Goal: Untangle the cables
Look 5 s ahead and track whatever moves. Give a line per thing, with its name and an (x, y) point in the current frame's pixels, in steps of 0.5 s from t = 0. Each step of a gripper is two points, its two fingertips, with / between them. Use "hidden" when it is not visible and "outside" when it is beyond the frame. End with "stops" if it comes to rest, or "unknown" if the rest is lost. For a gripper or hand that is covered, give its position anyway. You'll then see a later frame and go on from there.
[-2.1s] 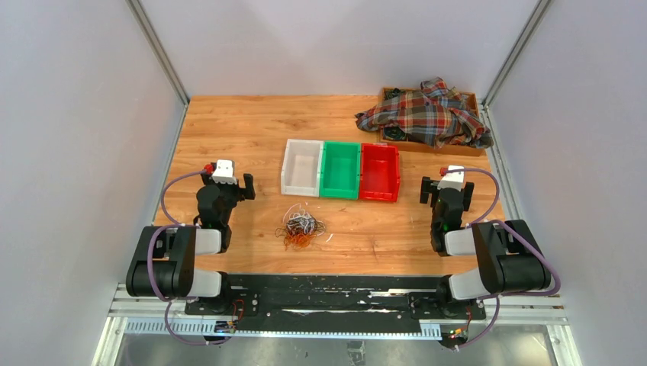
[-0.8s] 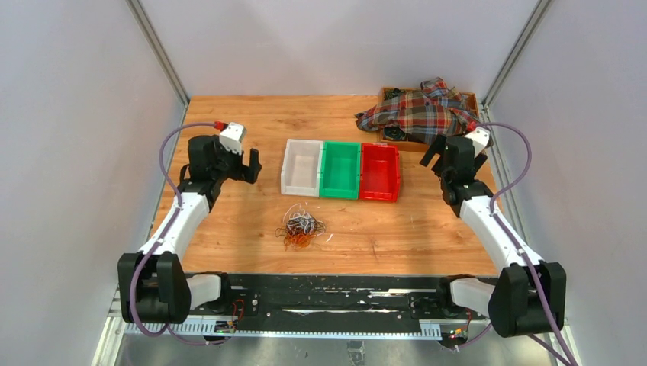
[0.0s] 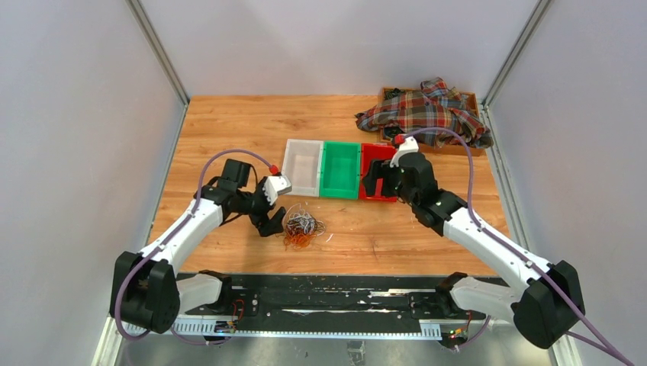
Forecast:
orange cable: (298, 239) (298, 239) (298, 239) (298, 239) (298, 238) (292, 236) (280, 233) (273, 229) (269, 224) stops
black cable: (300, 227) (300, 227) (300, 227) (300, 227) (300, 227) (295, 224) (284, 220) (278, 216) (275, 213) stops
long white cable: (300, 219) (300, 219) (300, 219) (300, 219) (301, 220) (298, 220) (289, 220) (285, 222) (286, 226) stops
short white cable: (304, 222) (304, 222) (304, 222) (304, 222) (305, 222) (301, 223) (293, 223) (288, 226) (287, 231) stops
short white cable: (302, 223) (302, 223) (302, 223) (302, 223) (303, 223) (299, 224) (291, 224) (286, 226) (285, 230) stops
robot's left gripper: (273, 209)/(284, 230) (277, 217)/(283, 233) (280, 216)/(280, 216) (277, 218)/(281, 231) (280, 227)/(282, 234) (280, 220)/(280, 220) (275, 200)/(275, 200) (274, 186)/(274, 186) stops
robot's right gripper: (363, 180)/(387, 176) (361, 184)/(382, 180) (347, 187)/(369, 179) (337, 194)/(362, 181) (344, 190)/(370, 179) (344, 193)/(369, 182) (311, 205)/(333, 188) (279, 203)/(298, 183) (273, 203)/(289, 183) (280, 192)/(294, 175) (268, 209)/(278, 189)

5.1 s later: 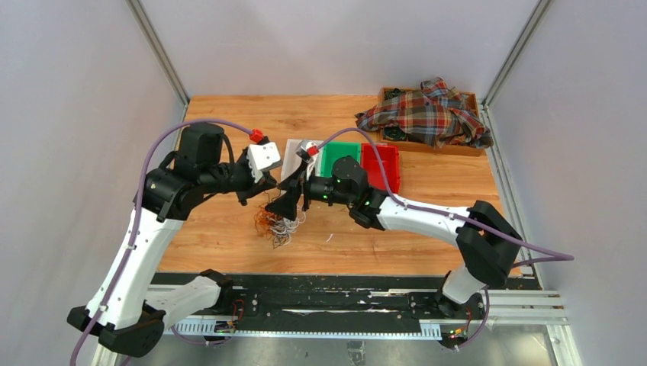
orange cable: (266, 220) (268, 209) (271, 197) (268, 183) (258, 232) (272, 216) (265, 226) (271, 212) (278, 228) (275, 218) (279, 207)
black cable: (273, 209) (273, 200) (273, 190) (263, 170) (265, 193) (270, 192) (266, 199) (262, 191) (269, 191) (265, 173) (261, 160)
long white cable: (284, 227) (287, 224) (289, 220) (272, 194) (269, 219) (282, 212) (281, 229) (284, 225) (280, 241) (277, 234) (285, 224)
short white cable: (284, 232) (288, 228) (291, 225) (273, 198) (273, 226) (285, 218) (282, 233) (286, 230) (285, 247) (281, 240) (288, 227)
short white cable: (281, 231) (283, 226) (284, 222) (268, 194) (272, 228) (281, 218) (276, 235) (280, 225) (275, 236) (272, 231) (281, 222)
robot's left gripper: (277, 185)/(277, 185) (275, 177)/(275, 177) (272, 158)/(272, 158) (258, 125)/(258, 125) (261, 153)/(261, 153) (263, 158)/(263, 158) (265, 158)/(265, 158) (265, 156)/(265, 156) (263, 141)/(263, 141) (249, 112)/(249, 112) (238, 90)/(238, 90)
robot's right gripper: (265, 208)/(275, 188) (251, 199)/(262, 182) (265, 214)/(277, 201) (272, 220)/(285, 209) (273, 212)/(290, 196) (273, 214)/(287, 196) (258, 199)/(267, 188) (248, 207)/(254, 198) (256, 212)/(261, 207) (260, 210)/(266, 204) (263, 212)/(275, 202)

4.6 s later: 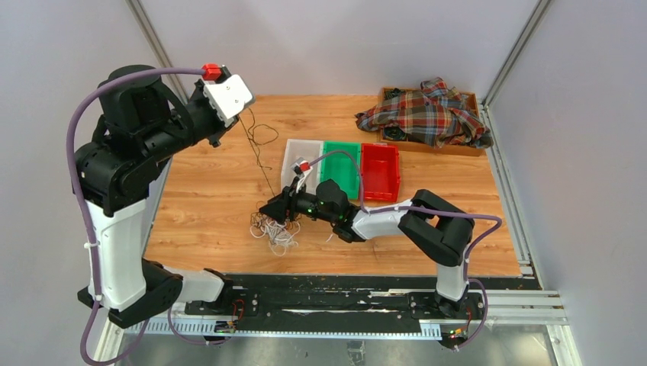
orange cable: (275, 216) (280, 204) (285, 217) (289, 219) (276, 225) (269, 228) (267, 224) (266, 217) (265, 210) (281, 223) (297, 223)
black cable: (264, 169) (261, 158) (266, 192) (268, 219) (268, 230) (267, 233) (266, 230) (264, 225) (263, 219) (276, 224) (279, 224)
long white cable: (277, 233) (287, 222) (304, 234) (308, 234) (298, 233) (292, 233) (293, 225) (294, 214) (295, 204) (313, 210) (317, 216)
short white cable: (282, 238) (290, 225) (311, 238) (317, 239) (306, 236) (301, 236) (302, 229) (304, 220) (307, 211) (313, 218) (319, 226)
short white cable: (272, 230) (283, 220) (292, 234) (296, 234) (287, 233) (282, 233) (281, 227) (280, 219) (278, 210) (296, 224) (306, 230)
robot's left gripper: (245, 103)/(245, 103) (237, 92)/(237, 92) (245, 143)/(245, 143) (246, 186)/(246, 186) (261, 192)/(271, 216) (278, 204)/(281, 216) (277, 209)/(277, 209) (277, 199)/(277, 199) (261, 189)/(261, 189) (254, 204)/(257, 210) (263, 187)/(274, 212)
robot's right gripper: (261, 210)/(268, 203) (268, 219)/(283, 207) (286, 230)/(301, 219) (296, 227)/(297, 226) (282, 216)/(283, 216) (279, 222)/(280, 221) (285, 226)/(289, 218) (295, 203)/(299, 200) (319, 192)/(319, 192) (342, 189)/(342, 189) (322, 191)/(322, 191)

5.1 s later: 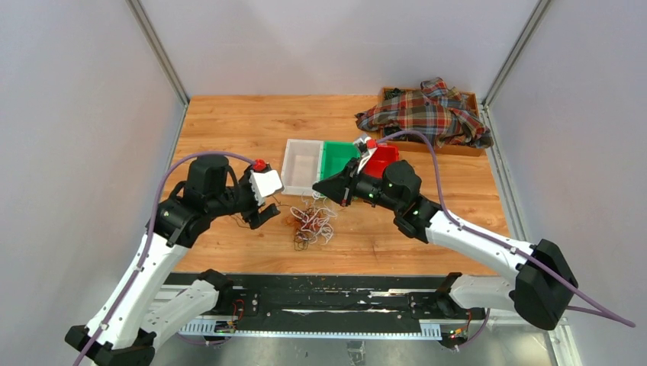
orange cable: (301, 222) (297, 226) (292, 230) (285, 232) (276, 230) (275, 233) stops
black cable: (279, 224) (273, 223) (266, 222) (260, 221) stops
long white cable: (317, 217) (308, 213) (299, 209) (288, 203) (288, 191) (295, 182) (302, 171) (296, 166) (277, 161) (277, 161) (300, 195)
short white cable: (321, 227) (313, 224) (305, 220) (294, 215) (298, 212) (310, 214) (328, 214) (348, 216) (362, 221) (361, 222) (328, 233)
short white cable: (308, 232) (305, 232) (302, 232) (296, 228) (289, 223) stops
robot's left gripper: (271, 186)/(281, 211) (286, 185)/(295, 207) (291, 184)/(291, 185) (274, 163)/(274, 163) (273, 161)/(273, 161) (271, 173)/(271, 173) (245, 152)/(245, 152) (229, 133)/(229, 133) (200, 103)/(200, 103) (198, 69)/(198, 69) (263, 129)/(277, 146)
robot's right gripper: (313, 186)/(314, 186) (298, 192)/(299, 191) (297, 191)/(299, 188) (308, 186)/(320, 171) (278, 188)/(290, 168) (290, 176)/(291, 176) (352, 169)/(353, 169) (368, 171)/(368, 170) (338, 202)/(338, 202) (328, 205)/(328, 204) (312, 160)/(313, 160)

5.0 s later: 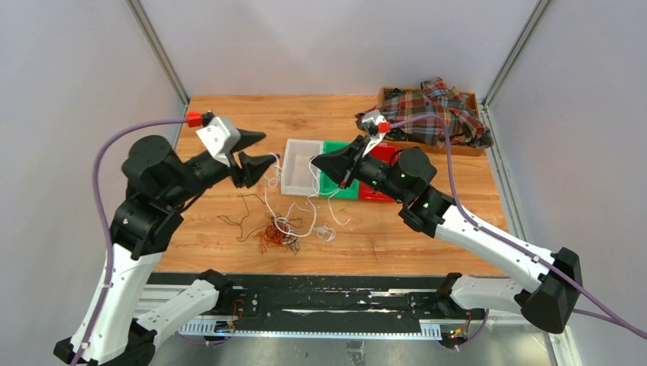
long white cable: (302, 198) (305, 216) (332, 198) (369, 165) (395, 141) (394, 138) (393, 136) (389, 137) (382, 159) (379, 176) (377, 176)
robot's left gripper: (267, 135)/(281, 153) (287, 162)/(300, 187) (287, 159)/(301, 189) (278, 172)/(292, 204) (270, 173)/(286, 205) (269, 172)/(285, 205) (269, 172)/(285, 205) stops
robot's right gripper: (311, 160)/(311, 159) (299, 169)/(299, 168) (348, 106)/(348, 106) (397, 76)/(397, 76) (402, 89)/(403, 89) (410, 64)/(411, 64) (410, 66)/(411, 66) (400, 80)/(401, 80) (385, 134)/(386, 134) (376, 159)/(387, 160) (355, 155)/(376, 152)

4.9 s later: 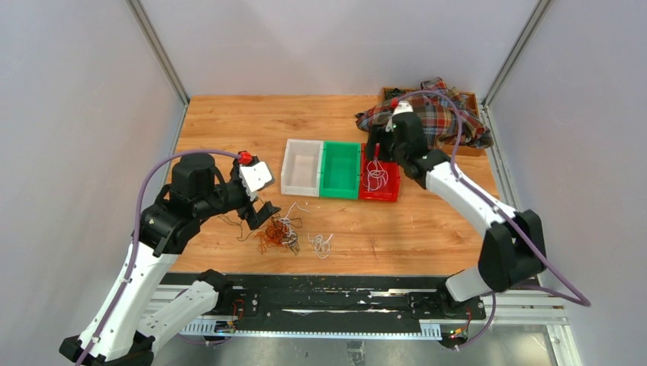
orange cable: (274, 236) (274, 236) (274, 236) (274, 236) (274, 236) (274, 236) (274, 236) (274, 236) (274, 235) (276, 232) (287, 208)
black cable: (255, 222) (255, 222) (255, 222) (255, 222) (255, 222) (255, 222) (255, 222) (255, 222) (255, 222) (257, 222) (267, 209)
short white cable: (320, 245) (320, 245) (321, 249) (335, 220) (366, 177) (378, 174) stops
short white cable: (289, 226) (289, 226) (289, 226) (289, 226) (289, 226) (289, 226) (289, 226) (289, 227) (289, 230) (290, 227) (297, 207)
robot's left gripper: (266, 176)/(282, 208) (265, 183)/(278, 214) (260, 184)/(273, 215) (259, 185)/(272, 216) (257, 190)/(270, 219) (257, 194)/(270, 222) (253, 200)/(268, 225) (248, 202)/(263, 225) (248, 204)/(261, 228) (247, 198)/(261, 224) (254, 172)/(268, 202)
robot's right gripper: (363, 150)/(384, 149) (321, 237)/(339, 225) (325, 245)/(326, 244) (340, 212)/(340, 211) (385, 150)/(386, 150) (378, 146)/(401, 144) (313, 198)/(330, 187) (286, 217)/(295, 206) (281, 220)/(286, 213) (285, 206)/(285, 205) (277, 192)/(277, 192)

